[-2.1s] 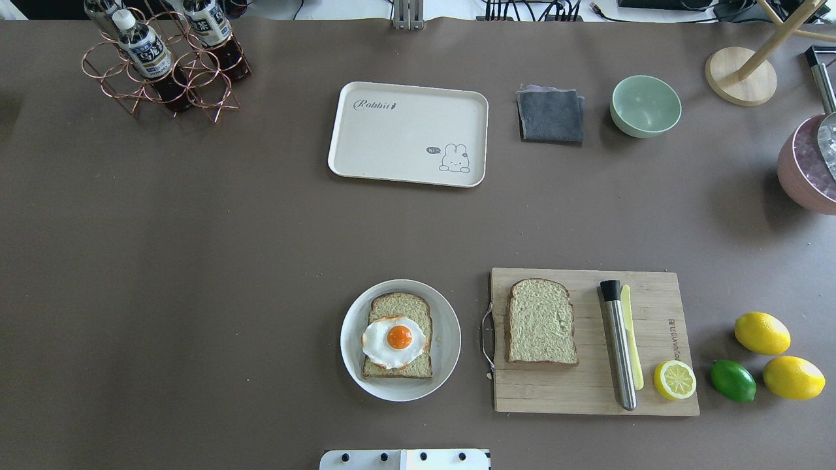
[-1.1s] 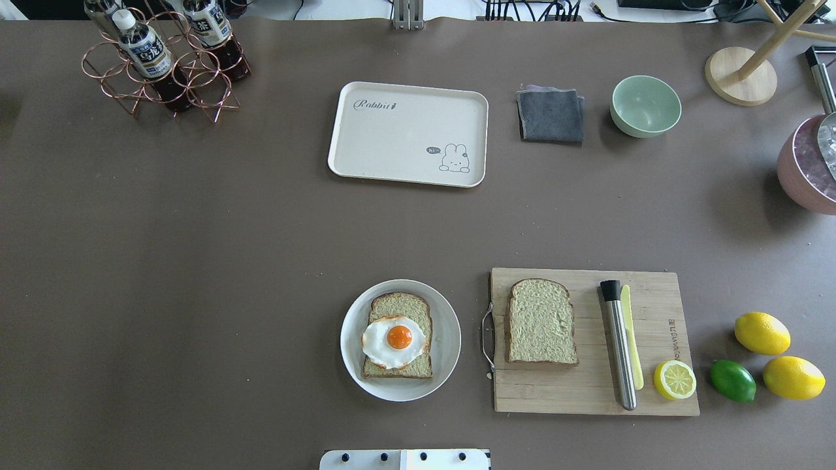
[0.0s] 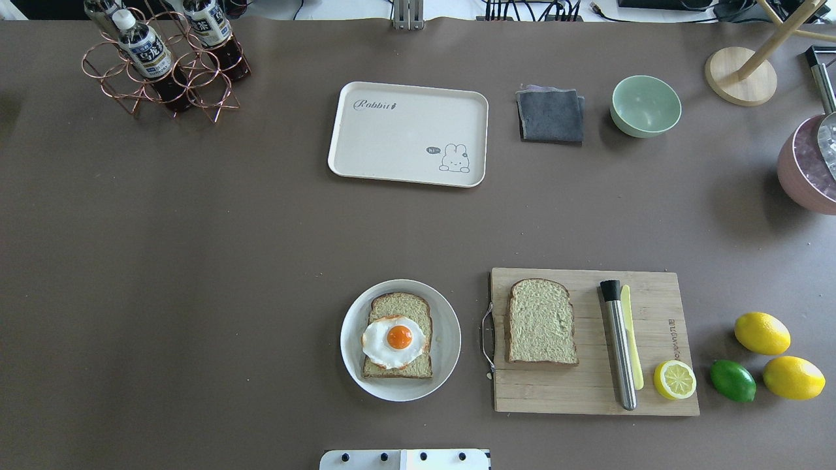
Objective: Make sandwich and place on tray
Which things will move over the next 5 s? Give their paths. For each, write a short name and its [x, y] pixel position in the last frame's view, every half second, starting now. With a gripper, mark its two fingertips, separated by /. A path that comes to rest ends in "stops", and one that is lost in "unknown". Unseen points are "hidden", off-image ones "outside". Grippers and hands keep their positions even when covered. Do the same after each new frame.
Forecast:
robot's left gripper: outside outside outside outside outside outside outside/[12, 121] [111, 144]/[160, 149] [236, 198]/[284, 195] [280, 221]/[328, 219] [286, 224]/[334, 222]
robot's right gripper: outside outside outside outside outside outside outside [762, 179]/[812, 181] [672, 220]/[721, 229] [594, 286]/[641, 297] [563, 331]/[603, 339]

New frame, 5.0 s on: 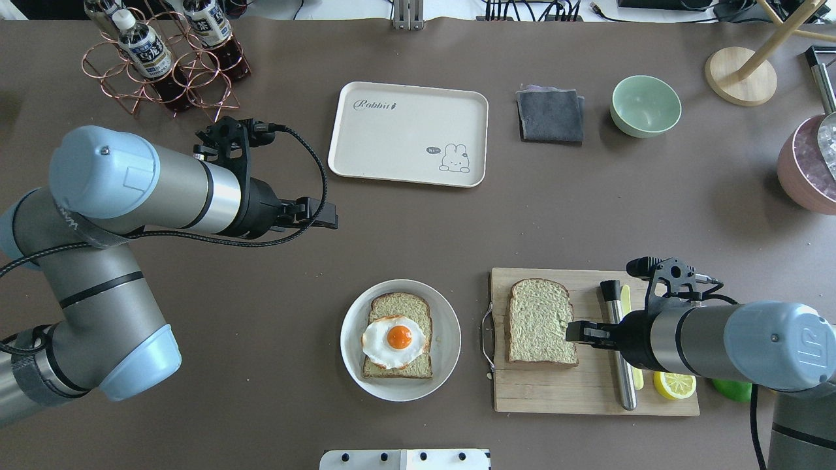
plain bread slice: [541, 322] [541, 322] [541, 322] [542, 322] [541, 318] [527, 310] [472, 307] [407, 317] [391, 335] stops
robot's right gripper: [562, 332]/[602, 339] [558, 344]/[585, 347] [556, 347]/[580, 350] [558, 349]/[572, 351] [563, 345]/[566, 345] [551, 333]/[554, 334] [498, 330]/[500, 330] [433, 342]/[435, 342] [413, 357]/[416, 357] [415, 364]/[417, 364] [413, 342]/[438, 342]

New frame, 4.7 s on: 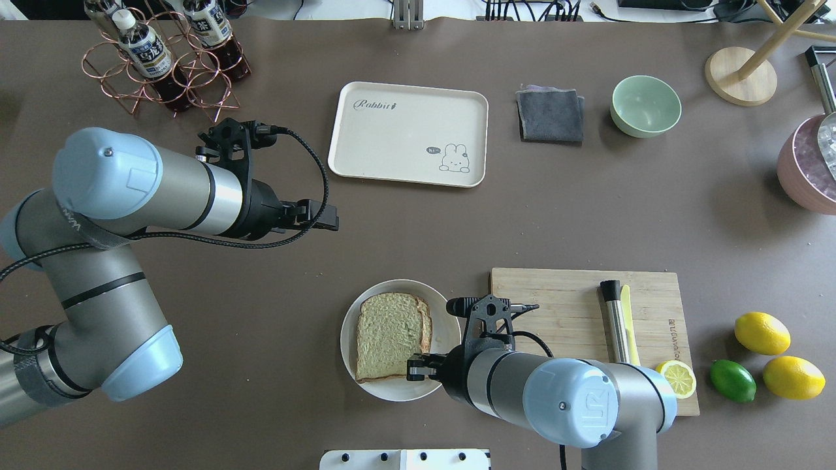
plain bread slice: [391, 338] [392, 337] [393, 337] [393, 337] [393, 337] [393, 337] [393, 337] [393, 337] [395, 335] [397, 333] [388, 295]
round white plate: [401, 339] [401, 339] [401, 339] [401, 339] [401, 339] [401, 339] [401, 339] [401, 339] [404, 339] [408, 338] [403, 303]
brown-crusted bread slice: [398, 337] [398, 337] [398, 337] [398, 337] [398, 337] [398, 337] [398, 337] [398, 337] [401, 336] [405, 336] [397, 301]
robot's left gripper: [286, 225]/[335, 224] [287, 227]/[335, 225] [285, 229]/[334, 227] [293, 260]/[341, 259] [304, 293]/[350, 293] [304, 303]/[344, 303] [331, 330]/[345, 331] [335, 344]/[349, 345] [341, 345]/[353, 346] [351, 342]/[353, 342] [346, 299]/[347, 299]
robot's right gripper: [416, 360]/[419, 360] [425, 317]/[463, 319] [512, 225]/[560, 232] [682, 136]/[732, 133] outside outside outside outside outside outside outside

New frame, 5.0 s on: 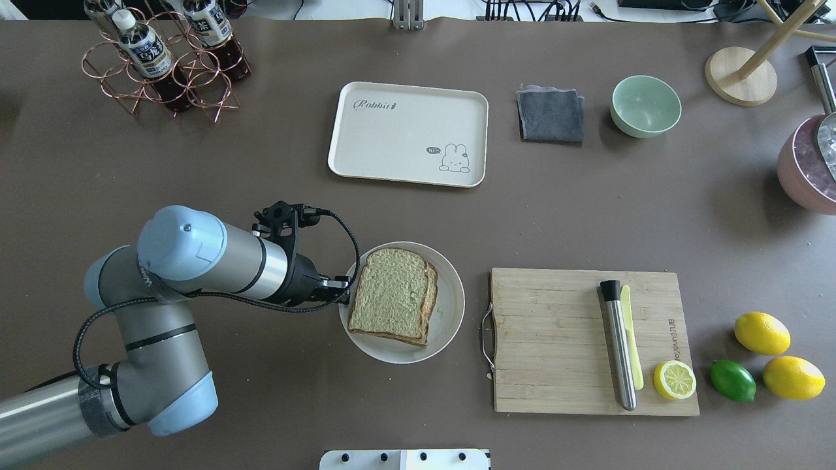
plain bread slice: [388, 294] [388, 218] [389, 147] [400, 128] [408, 122] stops
round white plate: [402, 302] [400, 227] [399, 156] [407, 136] [415, 130] stops
brown-crusted bread slice: [397, 299] [396, 225] [395, 155] [403, 136] [412, 130] stops
robot's left gripper: [345, 297]/[347, 297] [341, 223]/[343, 223] [346, 150]/[348, 150] [355, 118]/[356, 118] [365, 122]/[374, 123] [343, 108]/[383, 110] [275, 110]/[320, 109] [101, 112]/[144, 122] outside outside outside

